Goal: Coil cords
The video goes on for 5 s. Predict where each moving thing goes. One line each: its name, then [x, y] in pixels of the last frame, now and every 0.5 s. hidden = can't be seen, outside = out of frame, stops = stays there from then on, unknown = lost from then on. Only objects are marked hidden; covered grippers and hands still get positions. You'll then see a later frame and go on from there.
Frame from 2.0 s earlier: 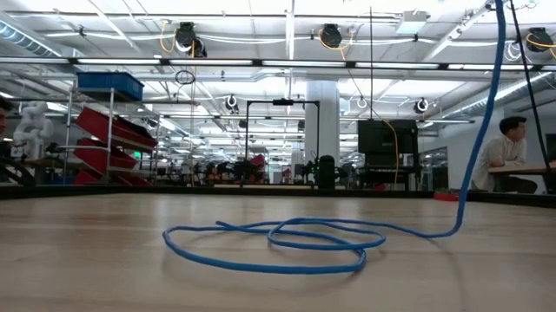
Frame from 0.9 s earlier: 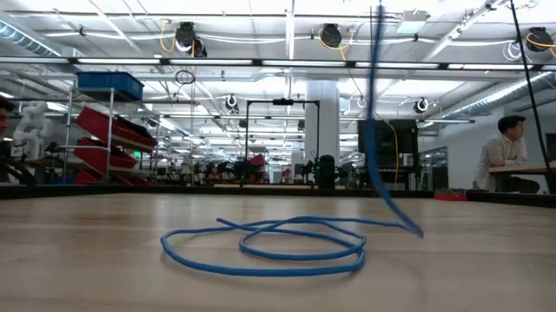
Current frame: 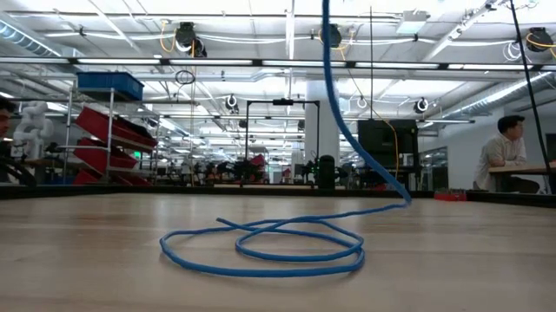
blue cord: [295, 218] [298, 219] [299, 219] [299, 219] [293, 219] [287, 219] [285, 219] [284, 221] stops

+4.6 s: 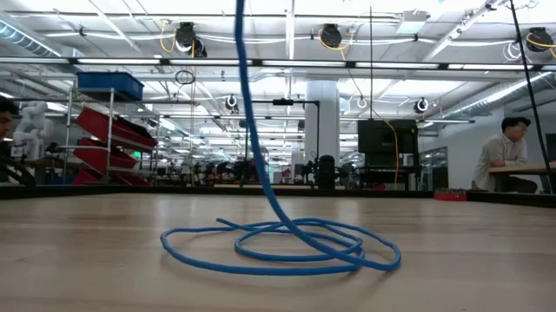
blue cord: [281, 224] [281, 224] [280, 222] [279, 220] [262, 220] [225, 228] [216, 251] [219, 202] [235, 225] [267, 226] [271, 223]

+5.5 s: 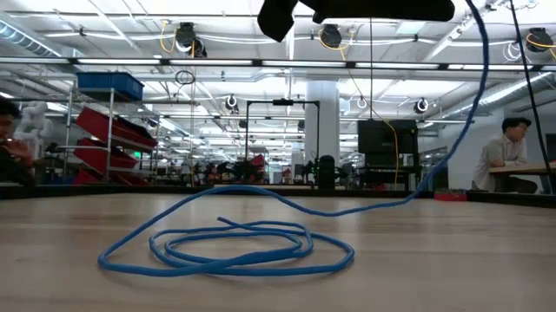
blue cord: [272, 223] [268, 222] [242, 226] [227, 229] [253, 226] [275, 223] [283, 223] [292, 223] stops

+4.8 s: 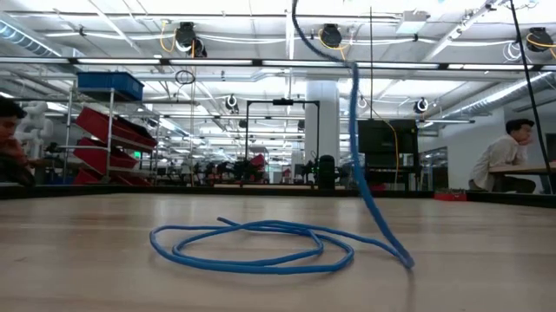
blue cord: [287, 223] [308, 225] [325, 226] [330, 226] [329, 226] [317, 226] [299, 225] [280, 224] [260, 222] [240, 214] [242, 204]

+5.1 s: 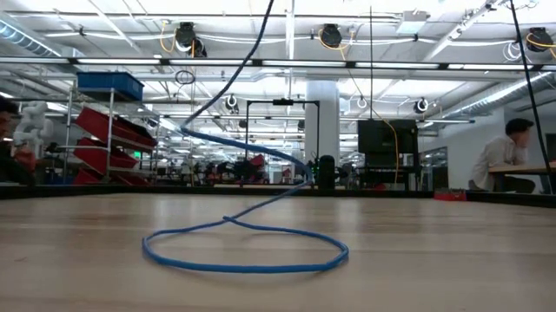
blue cord: [243, 202] [256, 218] [278, 215] [286, 214] [293, 211] [312, 215] [303, 212] [286, 206] [288, 201] [312, 202] [315, 200]

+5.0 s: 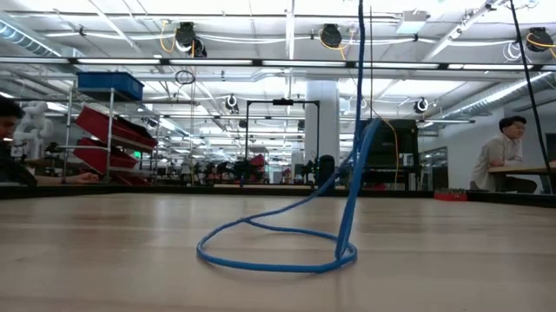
blue cord: [315, 200] [317, 200] [318, 200] [318, 200] [314, 200] [306, 200] [302, 197] [298, 195] [296, 195] [295, 195] [307, 194]

